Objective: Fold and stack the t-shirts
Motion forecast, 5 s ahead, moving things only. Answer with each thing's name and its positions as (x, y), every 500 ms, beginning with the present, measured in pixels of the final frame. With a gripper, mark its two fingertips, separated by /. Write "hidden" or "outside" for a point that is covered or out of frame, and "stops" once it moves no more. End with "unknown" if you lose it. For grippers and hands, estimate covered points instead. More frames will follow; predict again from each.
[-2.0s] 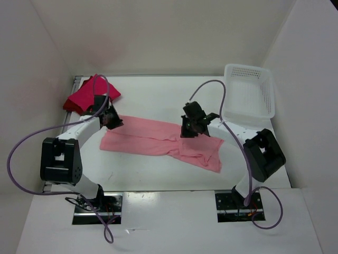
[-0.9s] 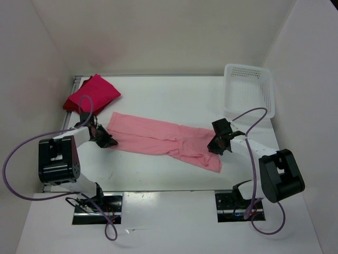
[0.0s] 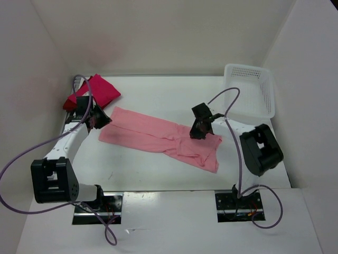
pink t-shirt: (162, 139) (154, 123) (153, 113) (152, 111) (152, 111) (154, 117) (160, 137) (159, 136) (158, 134) (151, 125) (152, 125)
robot's left gripper: (109, 122)/(110, 120) (109, 121)/(111, 119) (115, 118)/(115, 118) (116, 118)/(116, 118) (116, 121)/(118, 120) (121, 120)/(123, 118) (142, 112)/(150, 110) (161, 96)/(167, 95) (160, 91)/(160, 91) (137, 95)/(145, 90) (127, 137)/(131, 135)
robot's right gripper: (192, 136)/(192, 136) (170, 104)/(170, 104) (155, 93)/(160, 95) (134, 136)/(140, 138) (129, 133)/(133, 135) (139, 139)/(139, 139) (168, 167)/(172, 169) (175, 164)/(180, 166) (178, 162)/(185, 165) (170, 159)/(178, 162) (171, 164)/(171, 164)

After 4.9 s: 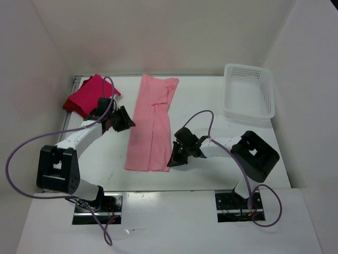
pink t-shirt: (151, 125) (158, 125) (158, 125) (158, 125) (160, 129) (161, 129) (160, 120) (160, 117) stops
robot's left gripper: (130, 127)/(134, 124) (131, 154)/(136, 151) (135, 165)/(140, 162) (138, 169)/(142, 167) (142, 171)/(142, 171) (142, 159)/(142, 159) (141, 126)/(141, 126) (139, 117)/(141, 117) (140, 111)/(144, 108) (151, 141)/(153, 140) (149, 146)/(152, 144)
robot's right gripper: (168, 165)/(168, 165) (184, 163)/(190, 166) (184, 167)/(189, 169) (182, 164)/(183, 165) (183, 171)/(183, 171) (189, 158)/(189, 158) (179, 128)/(179, 128) (181, 116)/(181, 116) (180, 110)/(180, 110) (161, 128)/(161, 128) (160, 111)/(160, 111)

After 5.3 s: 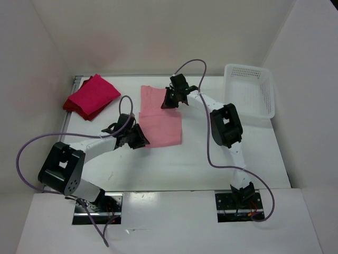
pink t-shirt: (160, 116) (160, 116) (160, 116) (161, 118) (164, 124) (169, 127) (172, 121) (174, 120) (173, 120) (171, 122) (176, 126)
robot's left gripper: (145, 145)/(149, 143) (139, 150)/(144, 147) (141, 147)/(144, 145) (141, 147)/(141, 147) (138, 151)/(138, 151) (143, 115)/(143, 115) (145, 104)/(149, 100) (145, 119)/(151, 115) (151, 125)/(156, 121) (154, 126)/(154, 126) (144, 122)/(150, 119)
robot's right gripper: (161, 108)/(161, 108) (176, 137)/(176, 137) (174, 140)/(182, 142) (179, 142)/(180, 143) (181, 161)/(181, 161) (188, 115)/(188, 115) (191, 108)/(192, 108) (195, 117)/(197, 118) (186, 127)/(189, 129) (190, 128)/(190, 128) (192, 128)/(197, 131)

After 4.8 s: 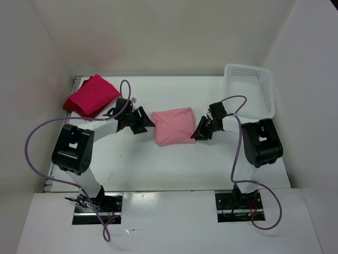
pink t-shirt: (176, 126) (176, 126) (175, 126) (175, 126) (175, 126) (176, 127) (176, 128) (176, 127) (178, 125) (171, 90) (99, 91)
robot's left gripper: (147, 130)/(154, 125) (160, 119)/(162, 118) (160, 143)/(162, 142) (160, 126)/(164, 124) (162, 124)/(165, 122) (156, 110)/(159, 108) (162, 140)/(166, 138) (148, 140)/(159, 135) (163, 126)/(168, 123) (169, 84)/(169, 84) (81, 90)/(86, 82)
robot's right gripper: (192, 137)/(194, 139) (192, 116)/(192, 116) (183, 115)/(183, 115) (182, 109)/(185, 111) (187, 136)/(187, 136) (186, 140)/(186, 140) (182, 125)/(182, 125) (181, 124)/(184, 126) (190, 107)/(196, 110) (198, 121)/(204, 125) (196, 123)/(202, 127)

